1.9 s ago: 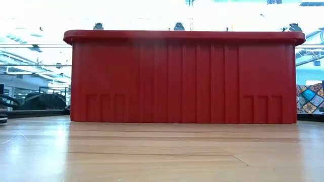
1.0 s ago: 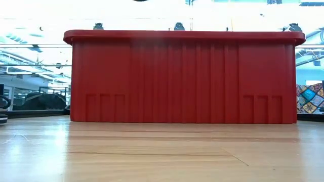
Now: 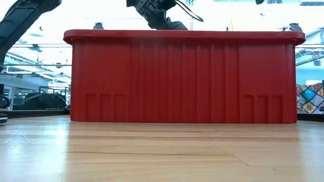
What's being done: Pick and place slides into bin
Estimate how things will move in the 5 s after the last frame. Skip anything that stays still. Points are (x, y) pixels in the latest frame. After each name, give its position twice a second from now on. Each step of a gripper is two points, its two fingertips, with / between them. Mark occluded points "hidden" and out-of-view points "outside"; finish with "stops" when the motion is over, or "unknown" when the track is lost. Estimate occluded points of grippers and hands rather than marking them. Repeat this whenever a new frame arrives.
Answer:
black slide sandal: (173, 32) (182, 20) (189, 11) (189, 12) (186, 13) (188, 9) (192, 4) (193, 1) (189, 1) (184, 5) (180, 11)
robot's left gripper: (172, 33)/(172, 33) (183, 7)/(183, 7) outside outside outside (192, 1)/outside outside outside outside outside outside
robot's right gripper: outside (216, 2)/(217, 4) outside/(212, 2) outside/(206, 1) outside outside outside outside outside outside outside

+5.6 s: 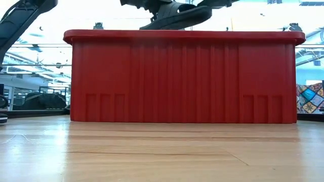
robot's left gripper: outside outside outside (169, 1)/outside outside outside outside outside stops
robot's right gripper: (197, 5)/(197, 7) (191, 15)/(192, 14) (184, 18)/(184, 18) (196, 28)/(196, 28) (202, 45)/(202, 45) (204, 64)/(204, 64) (216, 73)/(216, 73) (219, 78)/(221, 77) (214, 80)/(221, 79) (211, 66)/(219, 66) (186, 37)/(186, 37)

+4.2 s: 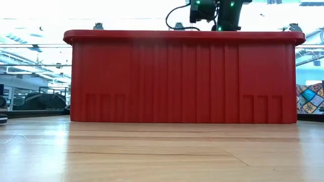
robot's right gripper: (213, 77)/(221, 77) (203, 51)/(209, 53) (177, 48)/(177, 48) (167, 53)/(167, 53) (198, 46)/(195, 52) (202, 55)/(198, 65) (206, 71)/(201, 81) (206, 77)/(205, 78) (209, 71)/(209, 71) (212, 80)/(211, 80) (212, 73)/(210, 75)

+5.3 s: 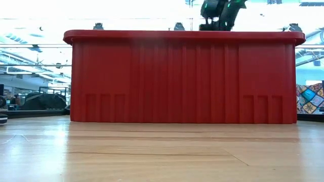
robot's right gripper: (209, 60)/(208, 60) (195, 37)/(195, 37) (194, 51)/(194, 51) outside outside outside outside outside outside outside outside

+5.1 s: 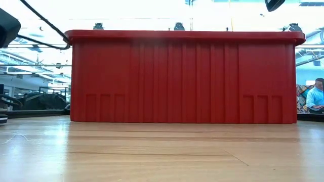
black slide sandal with white stripe: (1, 119) (1, 119) (16, 80) (41, 14) hidden (124, 2) hidden hidden hidden hidden hidden
robot's left gripper: outside outside outside outside outside (158, 6)/(158, 6) (172, 66)/(172, 66) (177, 74)/(177, 74) (179, 72)/(182, 68) (173, 53)/(176, 46) (165, 57)/(169, 50)

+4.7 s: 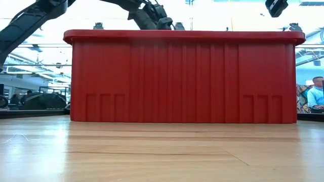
robot's left gripper: (168, 57)/(172, 51) (168, 62)/(175, 53) (172, 80)/(184, 71) (175, 76)/(175, 76) (174, 81)/(174, 81) (180, 90)/(180, 90) (176, 85)/(176, 85) (182, 84)/(183, 83) (183, 79)/(188, 74) (181, 80)/(186, 75) (179, 82)/(184, 79)

